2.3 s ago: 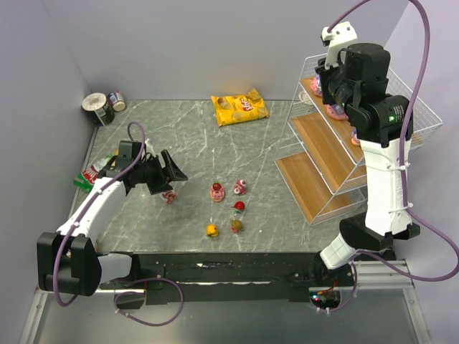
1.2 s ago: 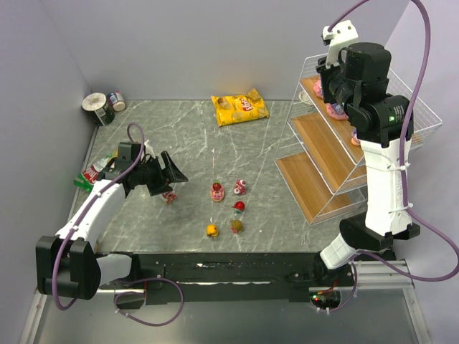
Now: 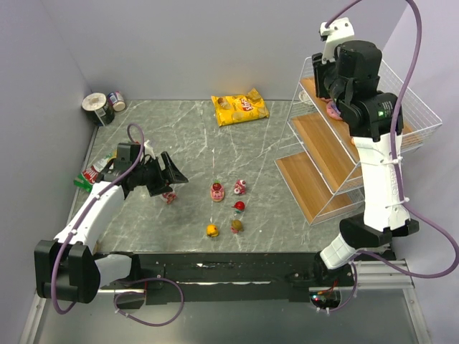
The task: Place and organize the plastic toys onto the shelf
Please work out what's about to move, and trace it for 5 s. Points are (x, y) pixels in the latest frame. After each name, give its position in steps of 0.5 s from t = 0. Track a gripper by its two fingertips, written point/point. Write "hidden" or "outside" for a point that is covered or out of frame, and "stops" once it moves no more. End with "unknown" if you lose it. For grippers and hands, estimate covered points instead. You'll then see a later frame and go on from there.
purple bunny toy on pink base: (328, 87) (322, 83) (321, 85) (321, 86) (322, 87) (320, 86) (316, 84) (321, 84) stops
robot's right gripper: (319, 77)/(331, 74) (320, 70)/(326, 69) (318, 76)/(324, 74) (314, 77)/(327, 72) (311, 68)/(329, 64) (317, 70)/(322, 69) (321, 66)/(324, 65) (324, 66)/(327, 65) (325, 66)/(328, 65) (317, 69)/(337, 63) (314, 63)/(351, 55)

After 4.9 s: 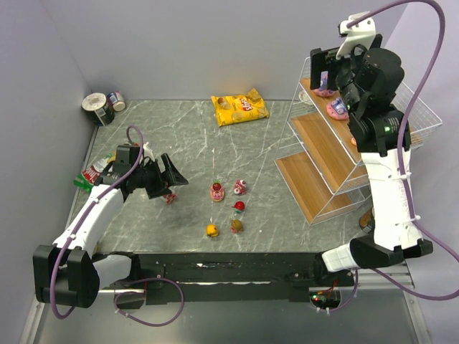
yellow-haired toy figure: (212, 231) (212, 231) (212, 231) (212, 231) (212, 231) (212, 231) (212, 231) (212, 231) hidden hidden (224, 216)
robot's left gripper: (171, 191)/(187, 181) (169, 190)/(186, 180) (167, 184)/(184, 174) (166, 196)/(183, 184) (164, 196)/(181, 184) (163, 198)/(180, 185) stops
robot's right gripper: (314, 62)/(351, 54) (320, 92)/(357, 84) (306, 137)/(337, 120) (266, 168)/(284, 144) (232, 206)/(247, 185) (232, 233)/(241, 212) (212, 246)/(218, 226) (204, 237)/(209, 222) (209, 236)/(212, 226) (215, 224)/(222, 216) (218, 219)/(228, 211)

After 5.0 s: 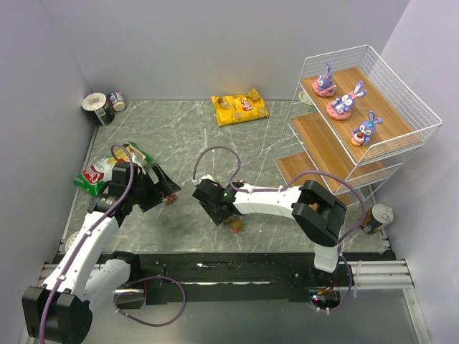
yellow-haired toy figure: (224, 216) (223, 215) (223, 215) hidden hidden hidden hidden hidden (267, 176) hidden hidden
robot's left gripper: (161, 200)/(179, 187) (160, 199)/(178, 187) (169, 186)/(189, 179) (208, 206)/(228, 207) (210, 207)/(227, 208) (213, 211)/(228, 211) (218, 211)/(227, 211) (223, 201)/(233, 202) (273, 173)/(282, 179) (307, 167)/(315, 175) (324, 159)/(331, 168)
robot's right gripper: (218, 218)/(227, 211) (212, 219)/(229, 207) (207, 196)/(229, 183) (212, 170)/(238, 159) (221, 159)/(249, 150) (238, 152)/(267, 144) (240, 153)/(268, 146) (244, 151)/(272, 143) (258, 144)/(283, 127) (276, 137)/(298, 109) (282, 133)/(305, 102)

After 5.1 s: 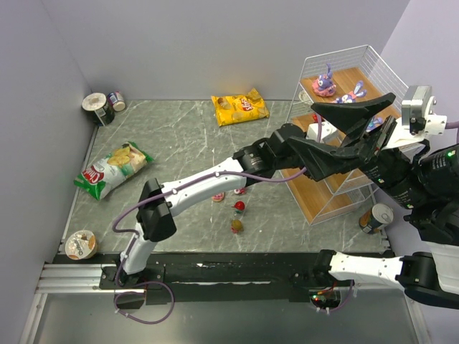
robot's left gripper: (326, 160)/(333, 169) (327, 161)/(335, 168) (329, 163)/(338, 171) (330, 164)/(339, 171) (331, 165)/(340, 173) (329, 164)/(342, 174) (329, 163)/(343, 174) (320, 164)/(339, 180) (287, 167)/(308, 183) (235, 193)/(257, 198) (235, 200)/(253, 205)
robot's right gripper: (283, 132)/(307, 101) (295, 134)/(320, 105) (292, 133)/(317, 105) (292, 132)/(317, 104) (289, 133)/(315, 106) (289, 133)/(315, 106) (288, 135)/(314, 106) (288, 132)/(315, 105) (289, 131)/(317, 106) (271, 143)/(297, 118) (270, 146)/(296, 122)

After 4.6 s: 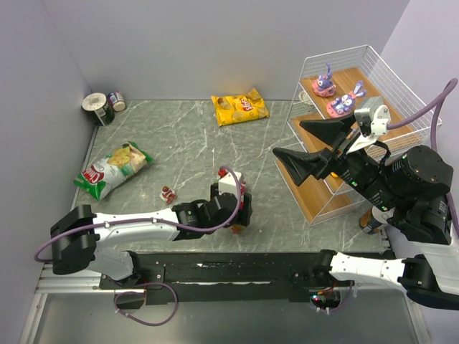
robot's left gripper: (231, 203)/(252, 209) (235, 201)/(252, 206) (238, 203)/(253, 208) (235, 199)/(252, 205) (234, 202)/(250, 207) (235, 203)/(249, 208) (239, 203)/(247, 206) (247, 197)/(255, 201) (277, 163)/(285, 169) (303, 151)/(309, 159) (307, 150)/(312, 158)
robot's right gripper: (270, 145)/(296, 120) (270, 147)/(296, 122) (271, 145)/(297, 121) (266, 145)/(292, 121) (265, 144)/(291, 120) (266, 143)/(293, 120) (266, 142)/(293, 119) (270, 140)/(297, 116) (280, 137)/(308, 113) (289, 136)/(317, 111) (291, 136)/(319, 112)

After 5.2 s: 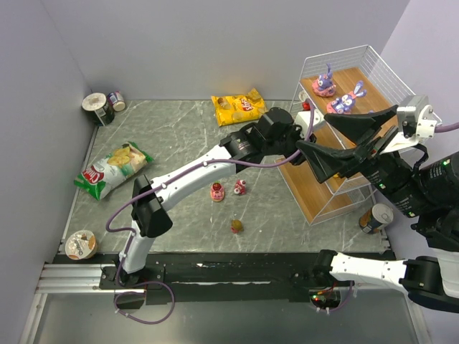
robot's left gripper: (309, 147)/(315, 155) (313, 146)/(319, 154) (315, 145)/(320, 153) (316, 144)/(321, 152) (318, 144)/(323, 151) (317, 144)/(324, 154) (315, 141)/(325, 157) (311, 140)/(323, 157) (303, 132)/(317, 152) (259, 173)/(278, 191) (235, 228)/(252, 240)
robot's right gripper: (293, 136)/(321, 112) (291, 136)/(319, 112) (292, 137)/(320, 113) (292, 137)/(320, 113) (292, 137)/(320, 112) (293, 136)/(321, 112) (293, 136)/(322, 112) (293, 137)/(321, 113) (294, 136)/(322, 112) (303, 134)/(334, 115) (287, 152)/(315, 133)

